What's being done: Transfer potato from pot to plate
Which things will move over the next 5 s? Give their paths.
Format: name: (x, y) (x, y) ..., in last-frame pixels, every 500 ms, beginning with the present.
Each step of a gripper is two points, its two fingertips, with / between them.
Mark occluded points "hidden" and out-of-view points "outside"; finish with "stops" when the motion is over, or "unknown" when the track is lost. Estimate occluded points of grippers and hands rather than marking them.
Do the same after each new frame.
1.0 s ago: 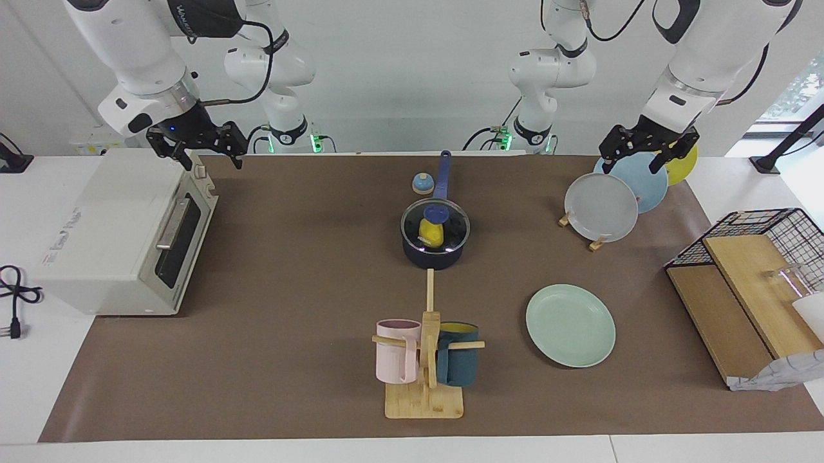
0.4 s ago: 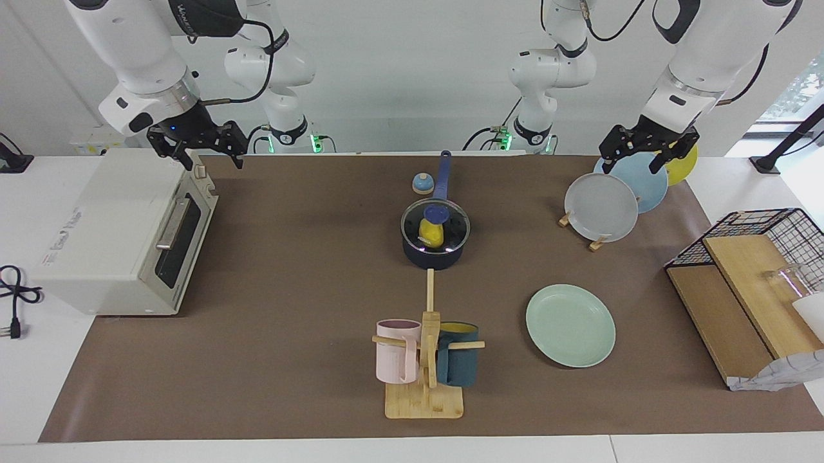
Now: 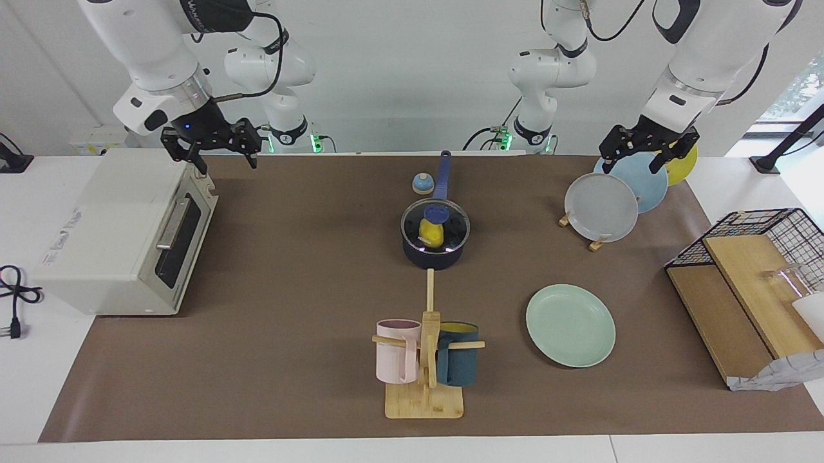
glass lid with blue knob: (435, 225) (435, 225) (435, 225) (435, 225) (435, 225) (436, 225) (426, 232) (379, 252) (328, 264) (277, 277) (269, 282)
robot's left gripper: (609, 170)/(652, 169) (609, 170)/(652, 169) (609, 170)/(652, 169) (609, 170)/(652, 169) (609, 170)/(652, 169) (609, 170)/(652, 169) (608, 170)/(652, 169) (585, 171)/(628, 170) (455, 187)/(494, 185) (425, 225)/(458, 221) (417, 229)/(449, 224)
robot's right gripper: (206, 170)/(252, 165) (346, 173)/(389, 168) (430, 214)/(467, 210) (426, 227)/(461, 222) (424, 225)/(459, 222) (424, 226)/(448, 224) (423, 226)/(445, 224) (348, 257)/(371, 251) (261, 287)/(283, 278) (260, 283)/(281, 274) (248, 282)/(279, 270)

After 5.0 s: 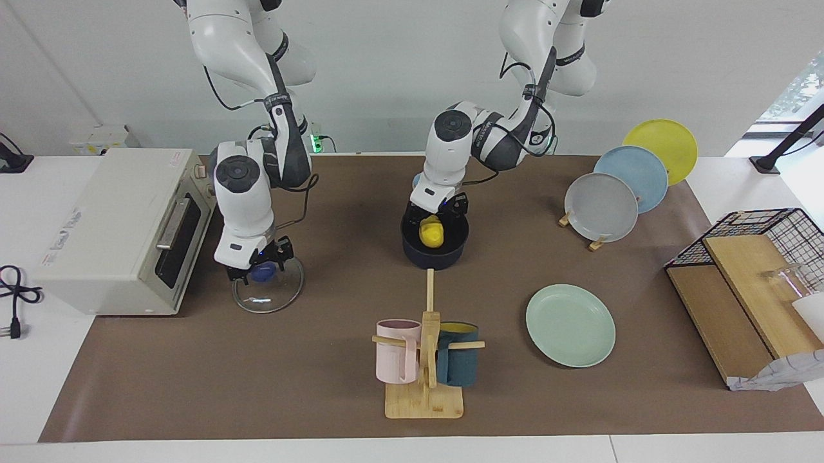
yellow potato: (431, 232) (431, 232) (433, 231) (455, 226) (560, 257) (574, 301) (568, 324) stops
robot's left gripper: (417, 229)/(449, 224) (414, 231)/(446, 225) (419, 232)/(440, 228) (434, 226)/(455, 221) (551, 244)/(576, 238) (567, 313)/(590, 310) (558, 318)/(581, 316) (571, 310)/(608, 307) (619, 216)/(662, 211) (609, 175)/(651, 171) (602, 173)/(644, 170)
robot's right gripper: (248, 282)/(279, 270) (226, 241)/(270, 234) (202, 188)/(250, 186) (186, 180)/(235, 180) (182, 177)/(231, 177) (180, 178)/(228, 178) stops

